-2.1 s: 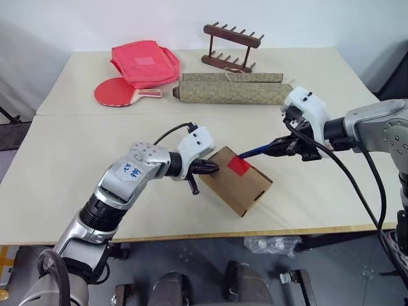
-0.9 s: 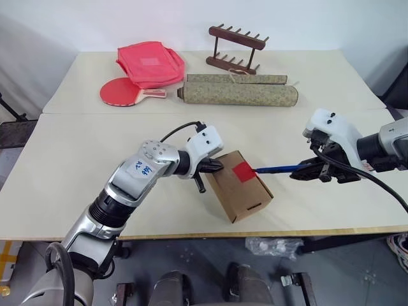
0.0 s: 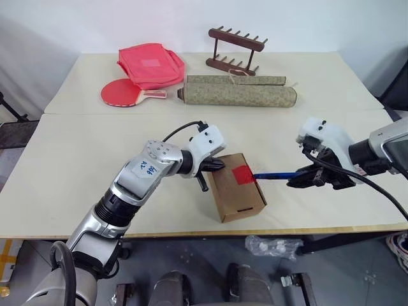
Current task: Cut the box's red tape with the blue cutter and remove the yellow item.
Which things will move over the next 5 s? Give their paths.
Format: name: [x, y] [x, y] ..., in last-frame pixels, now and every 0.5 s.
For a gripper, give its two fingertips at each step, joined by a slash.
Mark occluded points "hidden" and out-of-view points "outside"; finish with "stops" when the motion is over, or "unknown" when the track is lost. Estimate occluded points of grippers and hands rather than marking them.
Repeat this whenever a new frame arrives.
cardboard box with red tape: [237, 187] [236, 188] [236, 189] [235, 188] [235, 187] [233, 187] [231, 187] [228, 186] stops
blue cutter: [278, 176] [278, 180] [286, 191] [309, 162] [310, 156] hidden hidden hidden [312, 162] stops
left gripper: [225, 166]/[224, 163] [226, 166]/[225, 163] [228, 166]/[227, 163] [228, 164]/[227, 162] [224, 167]/[223, 164] [214, 175]/[212, 173] [203, 184]/[202, 181] [203, 175]/[202, 173] [203, 167]/[202, 164] [214, 157]/[212, 154] [214, 166]/[212, 163]
right gripper: [286, 184]/[293, 173] [288, 188]/[295, 177] [298, 200]/[305, 189] [318, 172]/[326, 164] [304, 167]/[310, 164] [279, 168]/[283, 165] [255, 168]/[257, 166] [247, 169]/[249, 166] [245, 164]/[250, 158] [247, 152]/[264, 135] [240, 162]/[257, 145]

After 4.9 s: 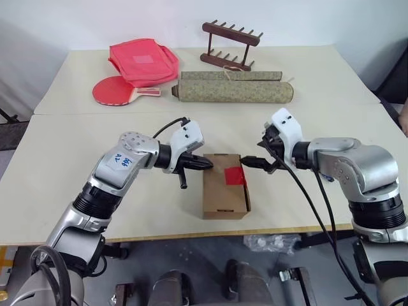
cardboard box with red tape: [226, 186] [227, 187] [231, 187] [233, 187] [229, 187] [229, 187] [235, 183] [242, 174] [243, 168] [246, 167] [241, 168]
left gripper: [214, 166]/[212, 163] [214, 166]/[213, 164] [214, 166]/[213, 163] [217, 166]/[215, 163] [217, 168]/[216, 166] [217, 170]/[216, 168] [219, 169]/[218, 167] [220, 163]/[218, 161] [214, 153]/[213, 151] [211, 140]/[210, 137] [229, 154]/[228, 151]
right gripper: [240, 161]/[257, 144] [244, 167]/[259, 147] [258, 183]/[272, 164] [257, 173]/[260, 170] [240, 173]/[242, 171] [240, 176]/[242, 174] [244, 170]/[246, 167] [250, 156]/[251, 154] [249, 148]/[251, 145] [256, 148]/[258, 146] [251, 149]/[253, 147]

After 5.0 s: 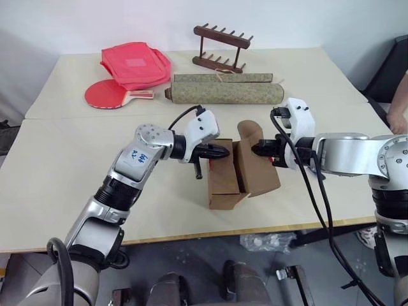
cardboard box with red tape: [241, 168] [237, 173] [238, 184] [241, 185] [243, 182] [242, 180] [242, 179] [239, 181] [246, 171] [249, 169] [249, 169]
blue cutter: [306, 160] [302, 159] hidden [311, 161] [313, 161] [313, 161] [317, 164] stops
yellow item in white wrap: hidden [212, 172] [207, 180] hidden hidden [215, 177] [214, 178] [216, 177] [217, 173] stops
left gripper: [229, 154]/[228, 151] [211, 160]/[210, 157] [191, 182]/[190, 178] [180, 170]/[179, 167] [201, 151]/[200, 149] [217, 159]/[215, 156] [204, 182]/[203, 178] [198, 184]/[198, 180] [194, 181]/[194, 170] [171, 151]/[166, 125] [198, 174]/[204, 144]
right gripper: [251, 149]/[253, 147] [258, 158]/[260, 156] [263, 170]/[265, 167] [260, 167]/[262, 165] [259, 164]/[261, 162] [259, 162]/[261, 159] [261, 162]/[263, 160] [260, 170]/[261, 167] [264, 157]/[283, 149] [291, 157]/[310, 138] [291, 170]/[307, 142]

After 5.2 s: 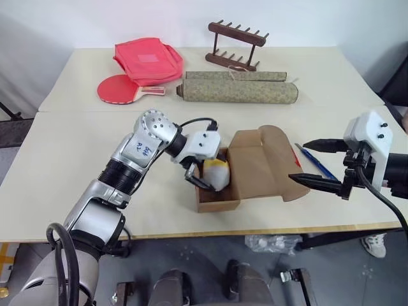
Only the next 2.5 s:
cardboard box with red tape: [249, 169] [245, 184] [239, 181] [233, 174] stops
yellow item in white wrap: [216, 173] [217, 170] [220, 144] [194, 118] [120, 135] [119, 142]
left gripper: [215, 189]/[226, 159] [217, 177]/[221, 164] [224, 145]/[221, 134] [198, 116]/[191, 107] [126, 131]/[112, 120] [127, 135]/[101, 117]
right gripper: [288, 176]/[303, 145] [292, 177]/[309, 147] [295, 173]/[311, 142] [293, 162]/[305, 127] [289, 156]/[295, 121] [282, 154]/[286, 120]

